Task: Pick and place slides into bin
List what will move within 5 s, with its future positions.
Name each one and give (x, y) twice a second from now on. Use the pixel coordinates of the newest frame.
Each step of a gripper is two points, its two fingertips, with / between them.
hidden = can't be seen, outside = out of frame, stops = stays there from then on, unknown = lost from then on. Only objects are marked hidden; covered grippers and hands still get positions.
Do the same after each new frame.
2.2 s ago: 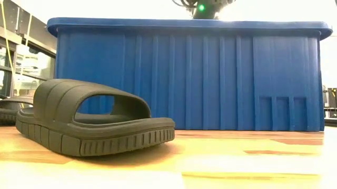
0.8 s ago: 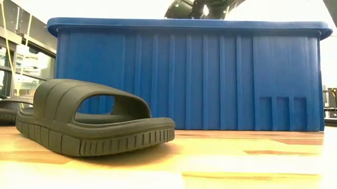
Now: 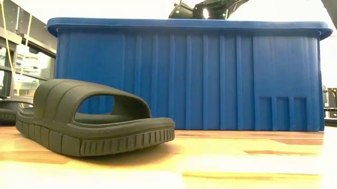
right gripper: (187, 81)/(200, 81) (187, 80)/(200, 80) (187, 82)/(200, 82) (189, 85)/(202, 85) (192, 81)/(205, 81) (195, 77)/(207, 77) (199, 76)/(211, 76) (192, 89)/(204, 89) (192, 98)/(204, 98) (190, 97)/(202, 97) (187, 93)/(199, 93)

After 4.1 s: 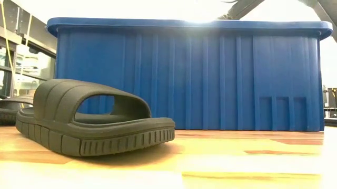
right gripper: (192, 100)/(204, 100) (190, 96)/(201, 96) (187, 93)/(199, 93) (184, 89)/(196, 89) (183, 96)/(194, 96) (182, 101)/(192, 101) (191, 89)/(201, 89) (202, 55)/(210, 55) (203, 20)/(210, 19) (204, 11)/(209, 9) (203, 15)/(207, 13)

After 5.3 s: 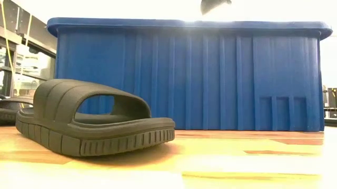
left gripper: outside outside (67, 46)/(77, 46) (64, 54)/(73, 54) (54, 65)/(63, 65) (37, 68)/(47, 67) (32, 76)/(40, 75) (42, 80)/(46, 79) (45, 82)/(49, 81) (51, 82)/(55, 82) (46, 86)/(52, 85)

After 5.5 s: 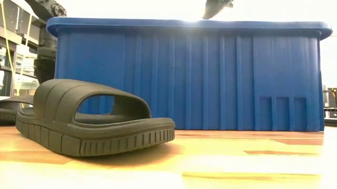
black slide sandal: (18, 111) (18, 111) (18, 111) (18, 111) (18, 111) (18, 111) (18, 111) (19, 111) (19, 112) (21, 112) (36, 109)
left gripper: (42, 90)/(50, 90) (32, 92)/(42, 93) (22, 87)/(25, 86) (21, 94)/(25, 93) (29, 94)/(35, 94) (37, 94)/(45, 94) (41, 97)/(53, 97) (38, 103)/(52, 103) (33, 109)/(48, 109) (36, 110)/(42, 110) (52, 108)/(57, 108)

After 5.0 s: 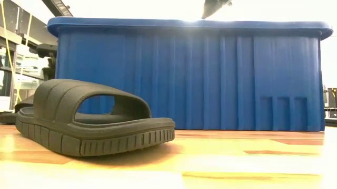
black slide sandal: (36, 109) (42, 105) (51, 87) (57, 48) (61, 25) hidden hidden hidden hidden hidden hidden
left gripper: (52, 108)/(57, 108) (54, 102)/(59, 102) (51, 83)/(57, 83) (54, 41)/(59, 41) (55, 16)/(60, 16) outside outside outside outside outside outside

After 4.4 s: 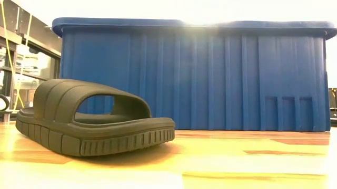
black slide sandal: hidden hidden hidden hidden hidden hidden (191, 10) (200, 20) hidden hidden hidden
right gripper: outside outside outside outside outside outside (204, 2)/(208, 6) (216, 11)/(220, 15) (217, 31)/(225, 35) (218, 52)/(230, 54) (211, 73)/(224, 75)

